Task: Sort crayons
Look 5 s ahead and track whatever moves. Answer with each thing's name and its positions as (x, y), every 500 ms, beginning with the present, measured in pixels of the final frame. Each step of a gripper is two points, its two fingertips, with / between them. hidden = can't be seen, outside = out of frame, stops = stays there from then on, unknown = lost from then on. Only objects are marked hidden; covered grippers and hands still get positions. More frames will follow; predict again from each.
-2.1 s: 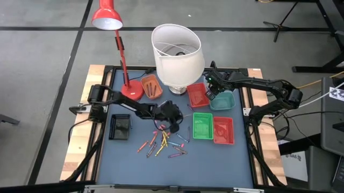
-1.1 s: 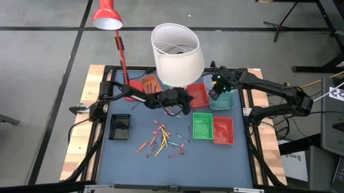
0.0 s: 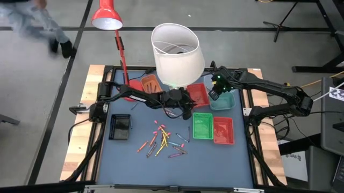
robot's left gripper: (196, 103)/(197, 105) (187, 107)/(187, 109) (188, 104)/(189, 106) (188, 101)/(189, 102) (188, 104)/(189, 106) (185, 108)/(186, 110) (191, 107)/(192, 109) (191, 109)/(191, 112) stops

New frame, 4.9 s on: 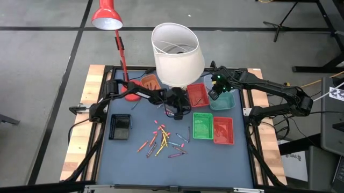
robot's left gripper: (191, 107)/(190, 111) (189, 108)/(189, 112) (188, 111)/(187, 115) (189, 112)/(188, 116) (189, 112)/(188, 115) (188, 113)/(188, 113) (187, 112)/(187, 112) (187, 112)/(187, 112) (195, 123)/(195, 123) (196, 125)/(196, 125) (194, 118)/(194, 121)

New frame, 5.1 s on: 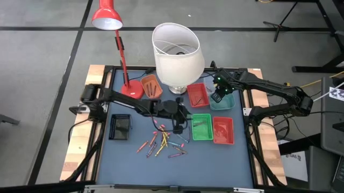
robot's left gripper: (192, 115)/(192, 118) (158, 101)/(160, 103) (137, 107)/(139, 109) (132, 107)/(135, 109) (132, 108)/(134, 109) (136, 107)/(136, 107) (142, 108)/(142, 108) (130, 119)/(130, 119) (117, 126)/(117, 126) (115, 126)/(117, 128) (132, 130)/(134, 132)

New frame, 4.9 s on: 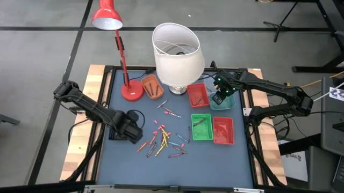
orange crayon: (142, 146) (142, 146) (142, 146) (143, 146) (143, 146) (143, 142) hidden hidden (190, 113) stops
robot's left gripper: (128, 129)/(131, 131) (144, 136)/(145, 138) (146, 142)/(148, 144) (145, 142)/(147, 144) (146, 143)/(146, 143) (148, 138)/(149, 138) (163, 128)/(163, 128) (187, 116)/(187, 116) (191, 113)/(191, 113) stops
robot's right gripper: (217, 96)/(220, 94) (217, 96)/(220, 94) (217, 96)/(220, 94) (217, 96)/(220, 94) (217, 96)/(220, 93) (214, 102)/(215, 99) (204, 112)/(205, 108) (194, 112)/(194, 108) (189, 118)/(188, 114) (187, 117)/(186, 112) (186, 115)/(186, 114)

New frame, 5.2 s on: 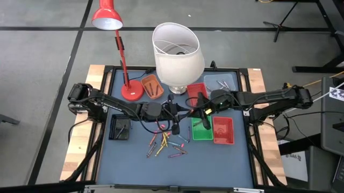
orange crayon: (191, 113) (206, 108) (210, 99) hidden hidden hidden hidden hidden hidden hidden (221, 108)
robot's left gripper: (191, 110)/(192, 114) (188, 111)/(189, 116) (178, 113)/(179, 116) (159, 114)/(160, 117) (156, 107)/(157, 110) (160, 106)/(161, 109) (160, 106)/(161, 109) (159, 107)/(161, 110) (159, 108)/(160, 109) (159, 109)/(159, 109) (163, 113)/(163, 113)
robot's right gripper: (188, 116)/(187, 114) (205, 109)/(206, 108) (216, 101)/(217, 100) (217, 96)/(218, 95) (219, 95)/(220, 94) (220, 95)/(220, 94) (218, 96)/(222, 92) (218, 96)/(222, 92) (217, 99)/(220, 95) (212, 104)/(214, 100) (204, 108)/(205, 104)

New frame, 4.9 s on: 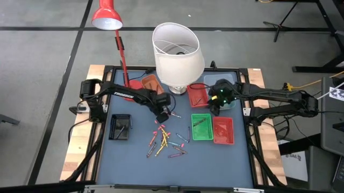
white crayon: hidden (183, 110) (192, 103) (193, 103) (193, 103) hidden hidden hidden hidden hidden hidden
robot's left gripper: (161, 112)/(161, 112) (180, 114)/(180, 114) (190, 107)/(190, 107) (191, 108)/(192, 108) (192, 108)/(192, 108) (191, 107)/(192, 108) (189, 107)/(190, 110) (187, 108)/(189, 111) (184, 109)/(185, 112) (184, 111)/(184, 114) (182, 114)/(182, 117)
robot's right gripper: (205, 107)/(207, 104) (200, 108)/(201, 104) (194, 108)/(195, 104) (192, 105)/(194, 100) (193, 103)/(193, 100) (193, 101)/(193, 100) (200, 94)/(201, 93) (216, 81)/(218, 80) (217, 81)/(219, 79) (214, 83)/(217, 81) (208, 93)/(210, 90)

